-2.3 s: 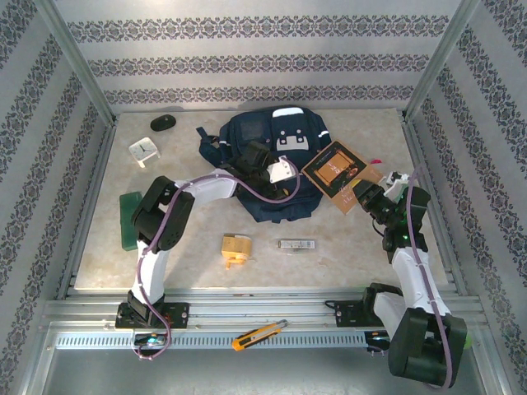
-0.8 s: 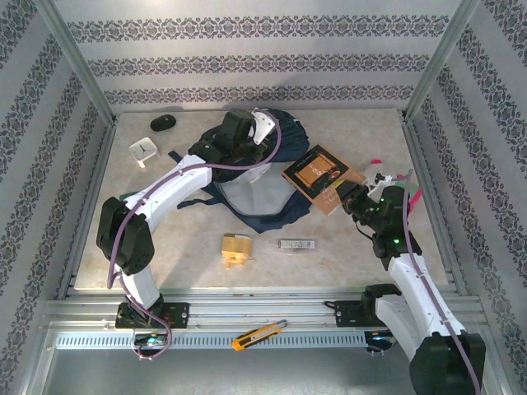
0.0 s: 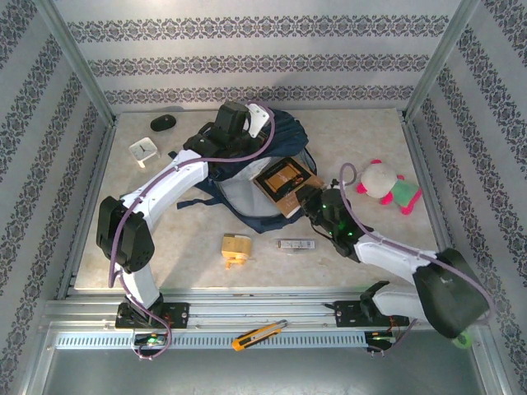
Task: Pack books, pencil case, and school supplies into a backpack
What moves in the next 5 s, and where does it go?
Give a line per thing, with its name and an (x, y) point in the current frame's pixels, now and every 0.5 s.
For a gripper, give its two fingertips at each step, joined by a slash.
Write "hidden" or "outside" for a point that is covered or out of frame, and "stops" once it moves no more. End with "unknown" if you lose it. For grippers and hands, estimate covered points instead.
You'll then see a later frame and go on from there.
orange and black book: (287, 185) (273, 168) (261, 155) (257, 154) (257, 154) (257, 154) (257, 154) hidden hidden hidden hidden
robot's left gripper: (263, 134)/(263, 135) (262, 134)/(263, 134) (263, 131)/(263, 132) (261, 130)/(262, 130) (262, 131)/(262, 131) (261, 132)/(262, 132) (267, 154)/(267, 155) (275, 192)/(276, 193) (255, 160)/(269, 170) (200, 182)/(217, 182) (188, 200)/(205, 197)
robot's right gripper: (297, 189)/(299, 191) (276, 170)/(277, 172) (263, 157)/(264, 159) (259, 154)/(261, 162) (266, 160)/(270, 172) (282, 169)/(286, 181) (323, 173)/(332, 185) (323, 176)/(335, 186) (304, 171)/(322, 171) (263, 218)/(268, 198) (259, 225)/(260, 212)

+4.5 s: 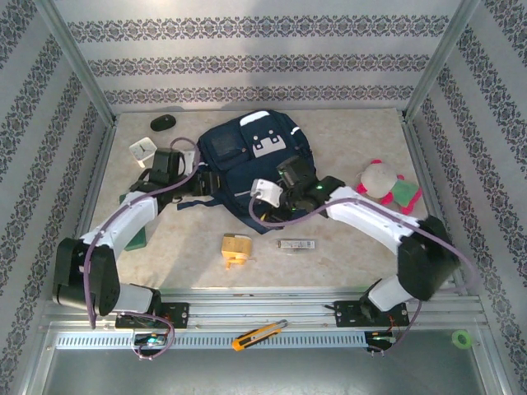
navy blue backpack: (255, 170) (255, 166) (255, 162) (261, 161) (265, 160) (265, 160) (254, 158) (242, 159) (240, 161) (237, 162) (236, 161)
robot's left gripper: (200, 181)/(217, 181) (188, 200)/(205, 197) (196, 197)/(211, 194) (208, 191)/(220, 193) (221, 184)/(229, 186) (228, 184)/(229, 184) (235, 189)/(236, 190) (234, 198)/(235, 199) (231, 207)/(231, 207) (251, 212)/(252, 213) (262, 212)/(270, 218)
robot's right gripper: (263, 217)/(268, 197) (259, 226)/(260, 211) (271, 195)/(271, 195) (284, 177)/(284, 177) (284, 178)/(284, 177) (283, 174)/(283, 173) (273, 178)/(273, 178) (262, 190)/(270, 178) (276, 189)/(288, 188) (280, 189)/(286, 191) (278, 182)/(288, 186)

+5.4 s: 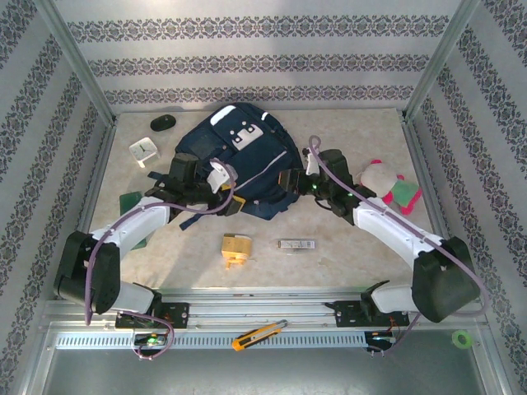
robot's left gripper: (236, 185)/(245, 201) (239, 199)/(241, 208) (242, 203)/(242, 203) (243, 201)/(243, 201) (244, 200)/(244, 200) (242, 201)/(242, 201) (250, 192)/(253, 206) (274, 198)/(275, 207) (252, 205)/(252, 206) (252, 202)/(253, 219) (250, 201)/(251, 208)
robot's right gripper: (280, 176)/(292, 176) (272, 204)/(282, 204) (255, 204)/(265, 206) (254, 205)/(263, 206) (264, 201)/(266, 201) (289, 200)/(289, 200) (288, 200)/(288, 200) (286, 199)/(286, 199) (294, 194)/(294, 194) (286, 198)/(286, 198) (277, 200)/(283, 200)

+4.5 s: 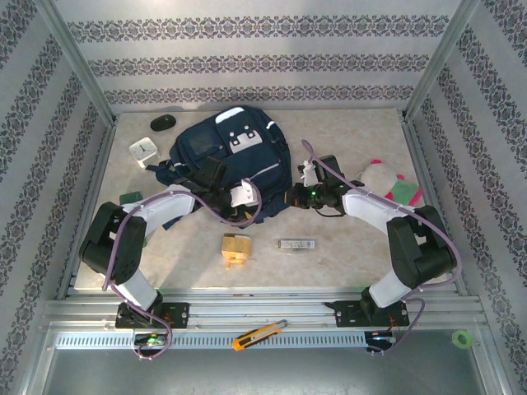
navy blue backpack: (230, 165) (230, 165) (230, 164) (231, 163) (230, 163) (230, 165) (230, 166) (230, 169) (231, 173) (231, 177) (232, 177)
robot's left gripper: (252, 202)/(253, 219) (250, 200)/(251, 208) (250, 196)/(250, 196) (251, 191)/(251, 192) (251, 192)/(251, 192) (250, 195)/(250, 195) (247, 197)/(247, 197) (265, 178)/(273, 198) (269, 193)/(269, 194) (259, 202)/(259, 203) (257, 204)/(257, 205)
robot's right gripper: (286, 198)/(286, 198) (277, 200)/(283, 200) (276, 188)/(285, 188) (269, 185)/(278, 186) (262, 191)/(270, 191) (273, 194)/(273, 194) (289, 185)/(289, 185) (286, 189)/(286, 189) (289, 189)/(289, 189) (295, 178)/(295, 178) (298, 172)/(298, 172)

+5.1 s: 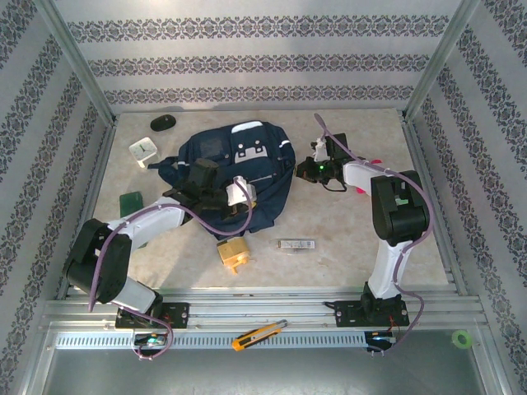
navy blue backpack: (232, 177) (238, 178) (241, 178) (241, 178) (242, 175) (244, 170) (245, 168) (242, 167) (237, 166) stops
robot's left gripper: (255, 202)/(255, 203) (250, 200)/(250, 201) (241, 175)/(247, 199) (240, 179)/(241, 204) (240, 194)/(240, 197) (242, 162)/(242, 162) (241, 158)/(242, 159) (243, 155)/(244, 156) (239, 150)/(239, 151) (241, 144)/(241, 144) (243, 151)/(243, 151)
robot's right gripper: (299, 172)/(299, 172) (309, 174)/(314, 177) (296, 174)/(306, 175) (281, 194)/(290, 194) (281, 192)/(291, 193) (270, 192)/(281, 184) (238, 214)/(247, 202) (254, 206)/(262, 201) (254, 206)/(266, 198) (236, 198)/(247, 190) (246, 208)/(258, 200)

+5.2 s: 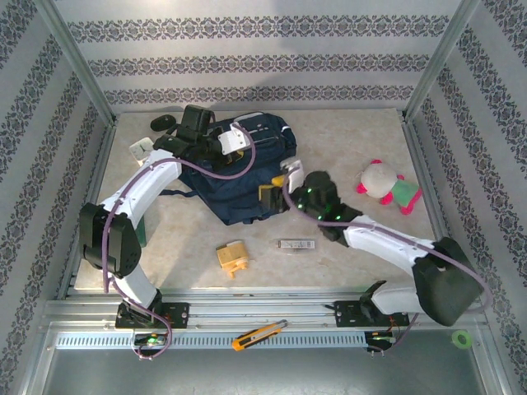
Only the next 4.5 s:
navy blue backpack: (237, 167) (238, 170) (238, 173) (237, 173) (235, 173) (233, 172) (230, 173) stops
robot's left gripper: (242, 151)/(243, 151) (243, 164)/(243, 164) (243, 168)/(243, 168) (236, 174)/(236, 174) (245, 155)/(248, 179) (254, 167)/(255, 172) (237, 162)/(237, 162) stops
robot's right gripper: (260, 187)/(272, 181) (285, 144)/(295, 152) (271, 148)/(278, 157) (272, 164)/(272, 164) (264, 163)/(264, 163) (263, 161)/(263, 161) (284, 149)/(293, 151) (278, 161)/(283, 153) (271, 162)/(275, 153) (273, 163)/(273, 163)

